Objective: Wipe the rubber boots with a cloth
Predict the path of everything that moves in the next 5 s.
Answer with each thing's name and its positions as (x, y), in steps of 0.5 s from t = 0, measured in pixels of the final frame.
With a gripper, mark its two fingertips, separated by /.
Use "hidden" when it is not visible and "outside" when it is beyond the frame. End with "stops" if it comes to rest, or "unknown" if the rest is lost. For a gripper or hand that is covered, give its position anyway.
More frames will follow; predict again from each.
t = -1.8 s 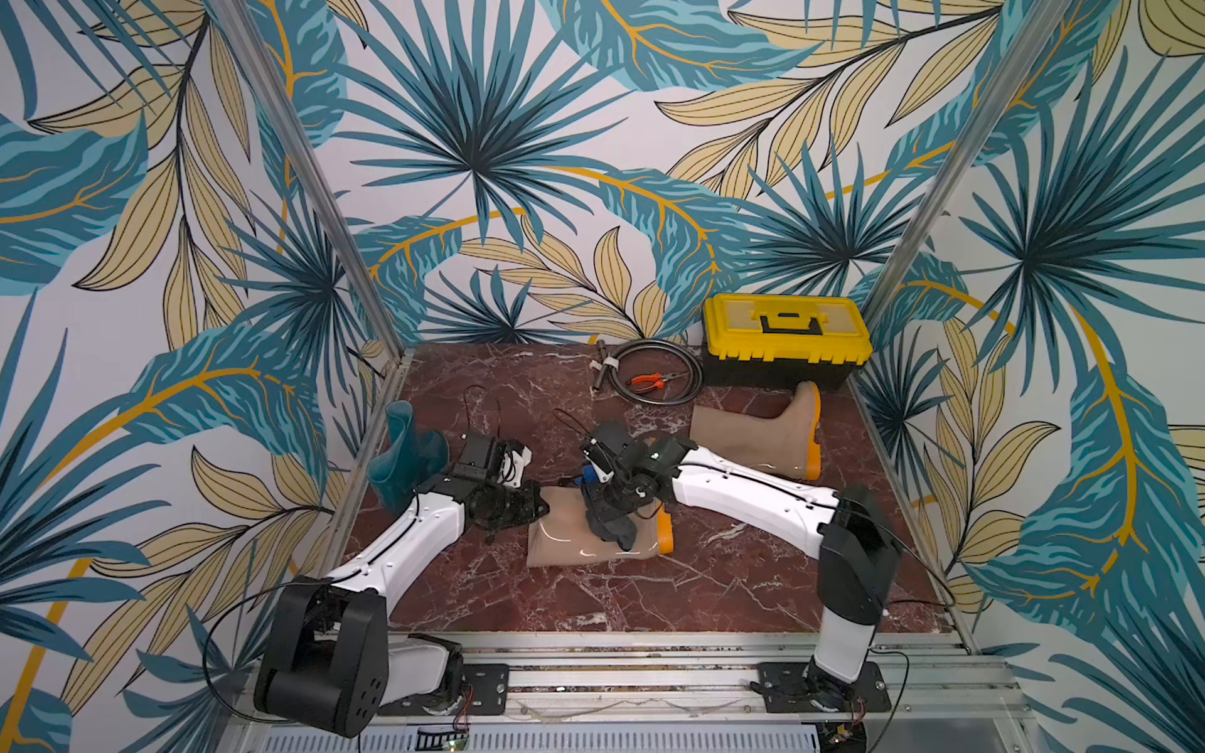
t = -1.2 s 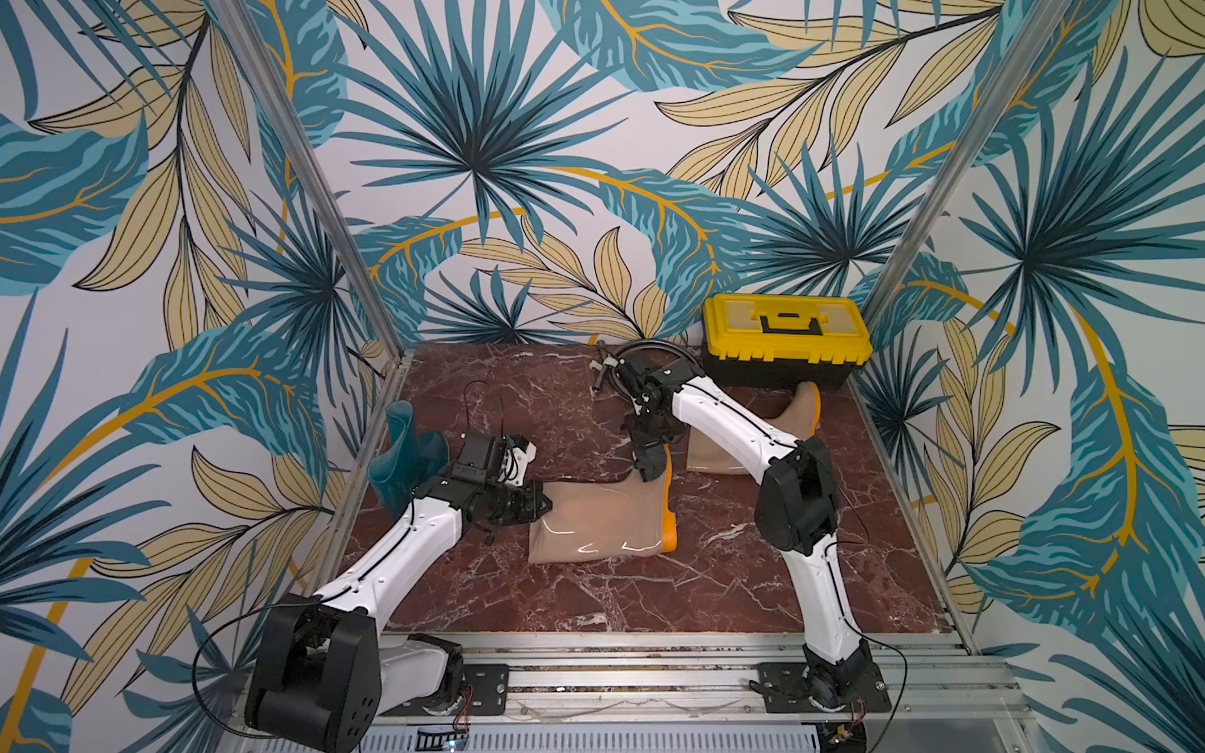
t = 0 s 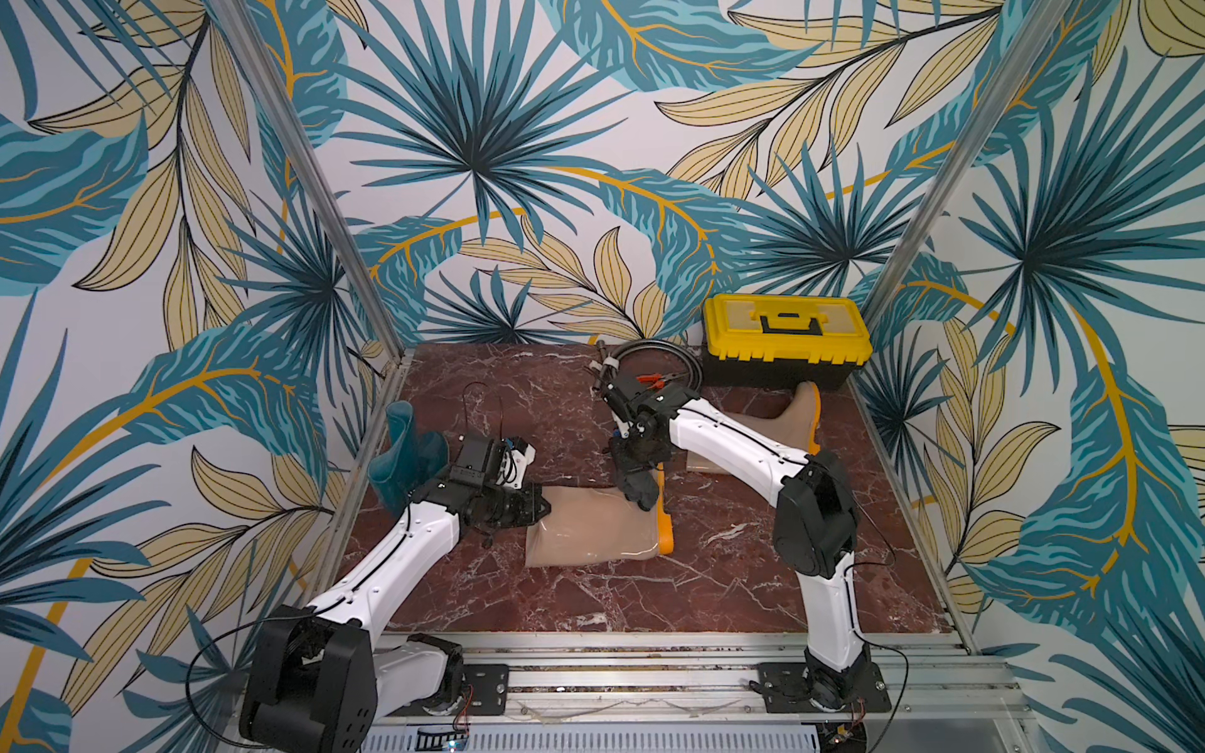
beige rubber boot with orange sole: (606, 521) (604, 521) (601, 537) (599, 537) (599, 537) (599, 537) (595, 536) (569, 522) (525, 491) (572, 510) (610, 525)
dark grey and blue cloth: (636, 482) (653, 439) (666, 521) (652, 497) (652, 500) (656, 508) (639, 554) (652, 520) (690, 493) (730, 507) (749, 514)
robot's left gripper: (548, 508)/(549, 508) (546, 511)/(548, 511) (546, 511)/(547, 511) (544, 512)/(546, 512) (543, 514)/(545, 514) (544, 514)/(545, 514) (541, 513)/(543, 513) (533, 503)/(535, 503) (508, 450)/(510, 450) (638, 487)/(650, 491) (655, 453)/(691, 467)
robot's right gripper: (627, 466)/(631, 465) (645, 424)/(649, 423) (658, 517)/(662, 516) (641, 480)/(645, 479) (629, 567)/(633, 566) (648, 489)/(652, 488) (623, 561)/(627, 560) (633, 520)/(637, 519) (682, 492)/(687, 491) (722, 515)/(726, 515) (749, 511)/(754, 512)

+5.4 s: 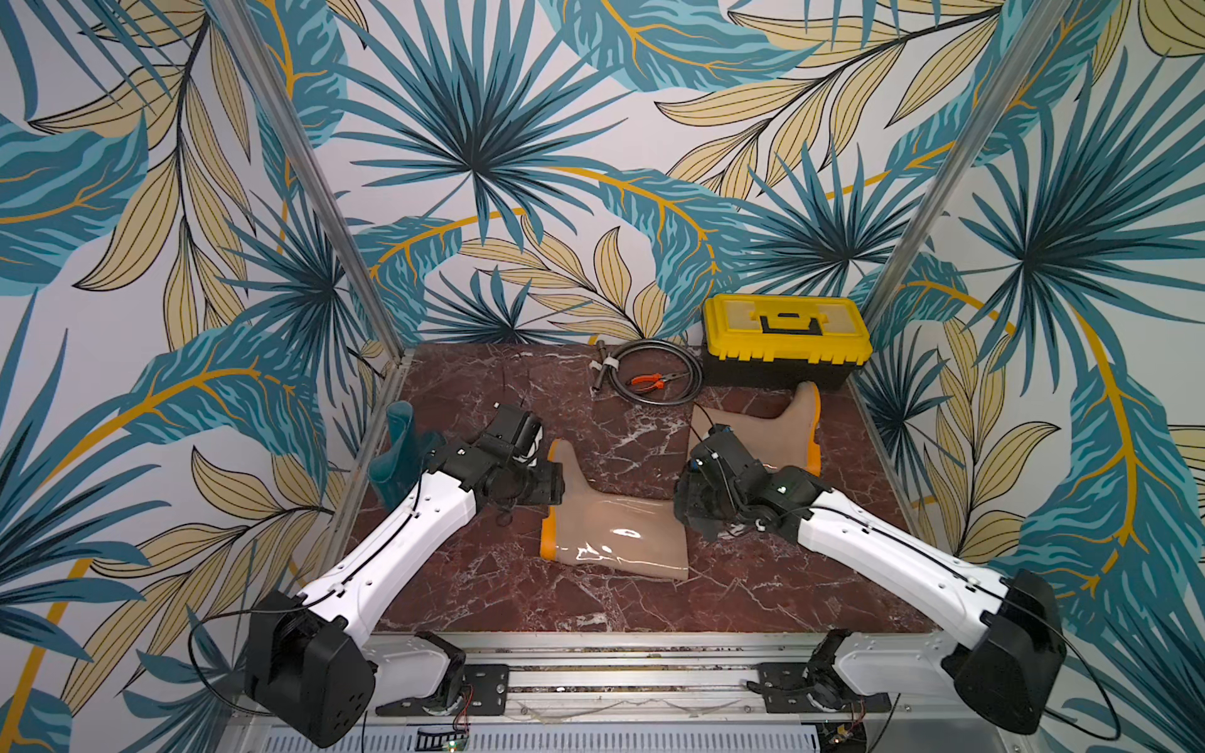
dark grey and blue cloth: (695, 501) (625, 485) (605, 490) (621, 495) (645, 503) (666, 510) (666, 507) (639, 508) (606, 510) (668, 512) (621, 520)
robot's left gripper: (529, 489)/(566, 487) (556, 517)/(579, 513) (536, 515)/(566, 511) (554, 524)/(566, 523) (556, 526)/(567, 524) (559, 528)/(570, 526) (560, 528)/(572, 526) (563, 522)/(587, 516) stops
robot's right gripper: (691, 493)/(695, 494) (605, 472)/(609, 472) (611, 493)/(614, 493) (579, 476)/(583, 476) (638, 507)/(641, 508) (632, 495)/(636, 495) (639, 506)/(643, 507) (642, 469)/(646, 469) (602, 511)/(606, 511) (662, 505)/(666, 505) (619, 521)/(623, 521)

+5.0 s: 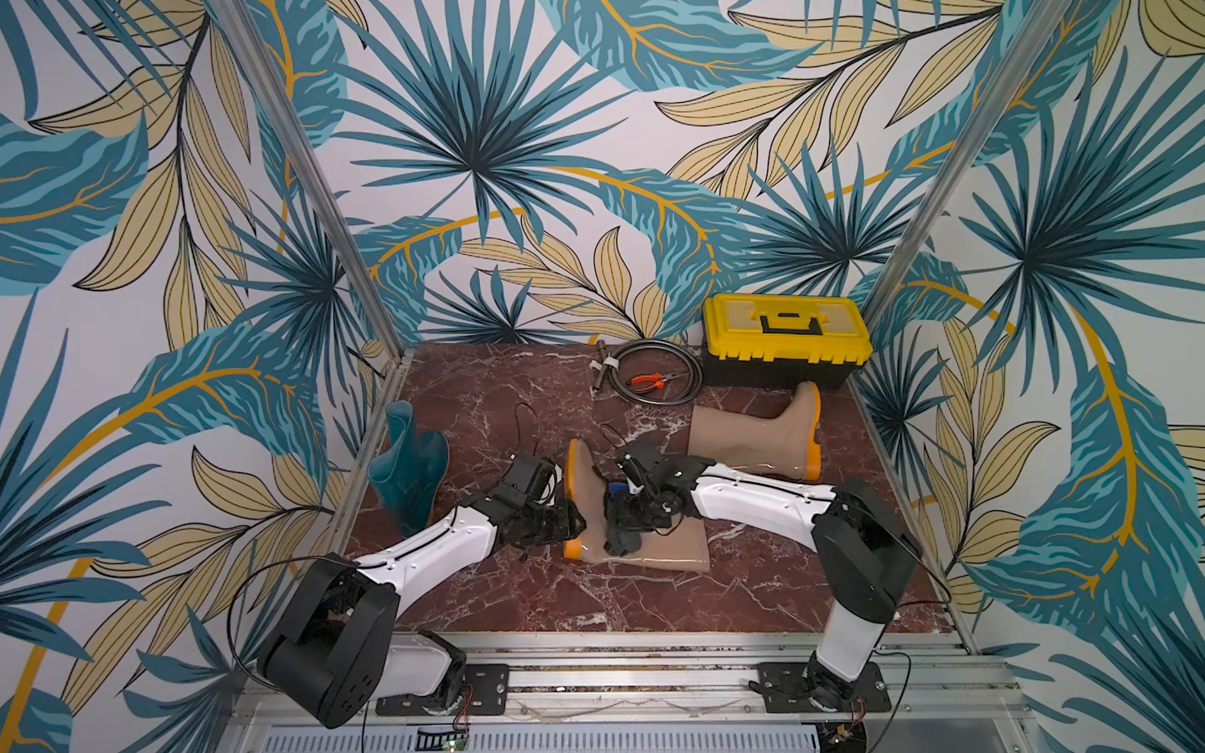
dark grey and blue cloth: (621, 520) (648, 523) (642, 546) (635, 551) (624, 538) (601, 449) (612, 475) (592, 447) (606, 472) (593, 461) (589, 496)
robot's right gripper: (619, 521)/(623, 521) (642, 518)/(646, 518) (643, 547)/(647, 547) (629, 539)/(633, 538) (655, 548)/(660, 549) (608, 434)/(612, 435) (600, 477)/(603, 478) (582, 435)/(585, 436) (603, 493)/(606, 494) (581, 436)/(584, 437) (583, 487)/(587, 488)

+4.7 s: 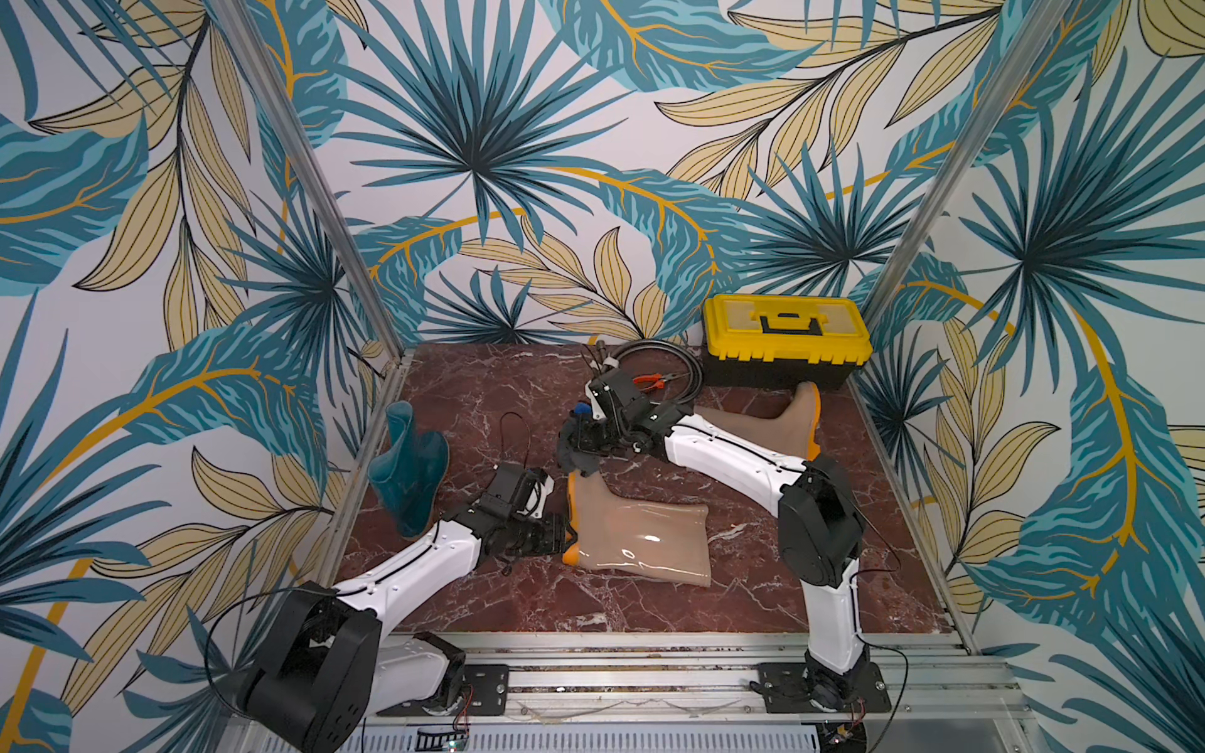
dark grey and blue cloth: (578, 442) (593, 512) (595, 499) (596, 482) (590, 474) (598, 494) (598, 508) (608, 530) (645, 553) (653, 537) (663, 522)
robot's right gripper: (571, 439)/(574, 440) (583, 523)/(587, 524) (586, 480)/(590, 480) (599, 510)/(602, 511) (583, 532)/(587, 532) (582, 458)/(586, 458) (600, 517)/(604, 517) (594, 545)/(598, 545) (599, 551)/(604, 551) (691, 551)/(695, 552) (632, 509)/(635, 509)

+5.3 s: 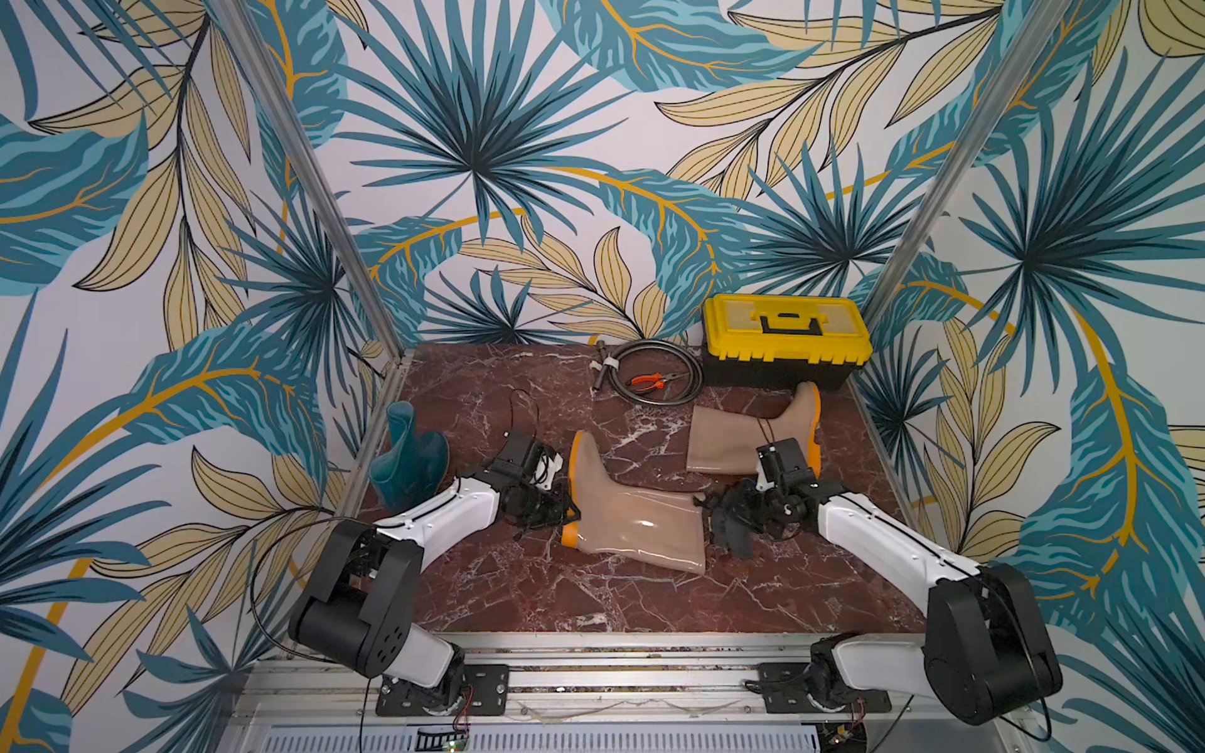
beige rubber boot with orange sole: (629, 516) (618, 508) (618, 508) (618, 508) (611, 502) (579, 473) (558, 461) (543, 463) (526, 462) stops
dark grey and blue cloth: (729, 525) (757, 544) stops
robot's left gripper: (567, 517)/(577, 514) (547, 476)/(570, 475) (642, 519)/(665, 545) (672, 534)/(683, 571) (670, 539)/(676, 575) (656, 515)/(656, 516) (573, 470)/(573, 470) (518, 467)/(531, 470) (482, 464)/(534, 472) (521, 442)/(566, 457) (559, 441)/(597, 460)
robot's right gripper: (729, 511)/(733, 514) (749, 524)/(765, 535) (762, 516)/(793, 533) (771, 522)/(803, 538) (771, 520)/(803, 537) (754, 512)/(783, 530) (693, 500)/(721, 511) (588, 495)/(617, 499) (536, 479)/(564, 481) (545, 478)/(575, 477) (577, 466)/(608, 467)

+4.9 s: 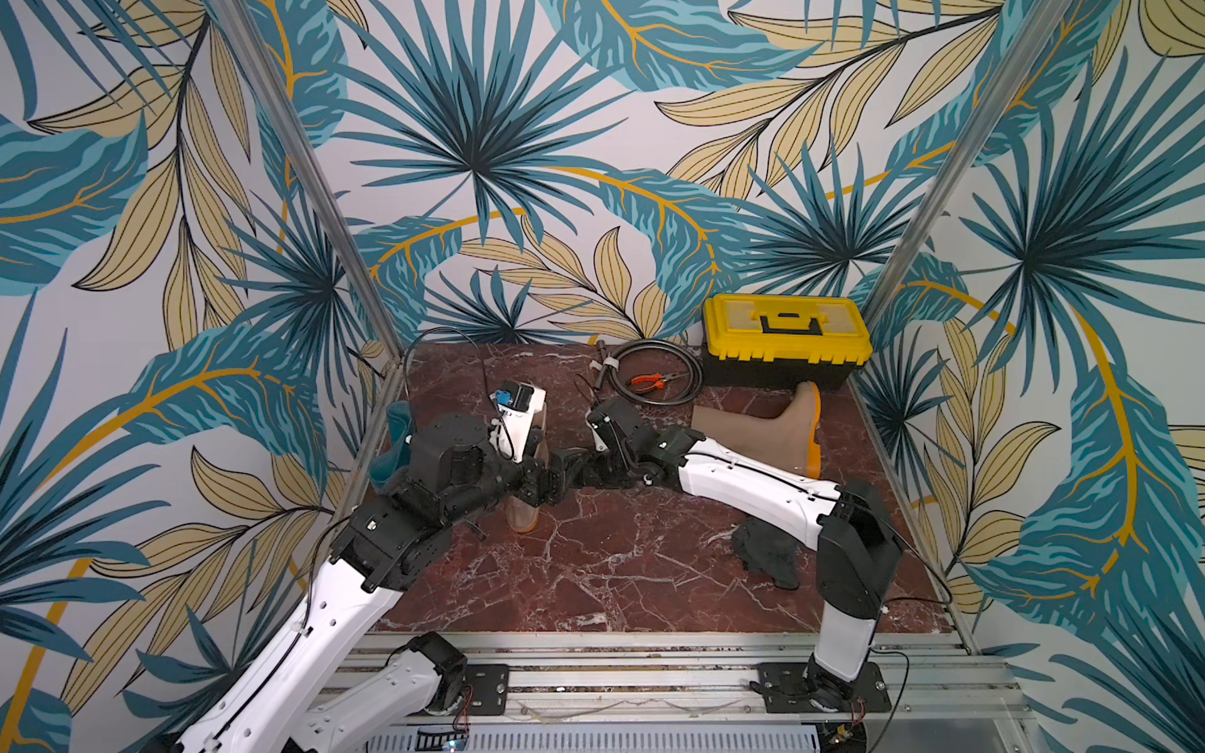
beige rubber boot with orange sole: (763, 439) (763, 439) (763, 439) (763, 434) (763, 429) (714, 488) (678, 524) (665, 528) (663, 528) (685, 533) (702, 537)
dark grey and blue cloth: (766, 546) (766, 546) (766, 546) (766, 546) (766, 546) (766, 546) (766, 546) (772, 539) (780, 529) (785, 521) (789, 514)
robot's left gripper: (546, 437)/(586, 455) (618, 463)/(656, 491) (670, 488)/(706, 515) (676, 502)/(711, 528) (670, 497)/(706, 522) (640, 483)/(680, 501) (649, 498)/(688, 516) (662, 521)/(699, 541) (684, 541)/(712, 555) (737, 542)/(766, 554) (641, 529)/(674, 532)
robot's right gripper: (564, 473)/(595, 473) (701, 439)/(738, 445) (799, 455)/(840, 469) (801, 451)/(818, 457) (811, 454)/(823, 458) (750, 505)/(763, 508) (714, 508)/(751, 513) (743, 530)/(785, 539) (790, 503)/(793, 504) (816, 497)/(820, 498) (763, 508)/(767, 509)

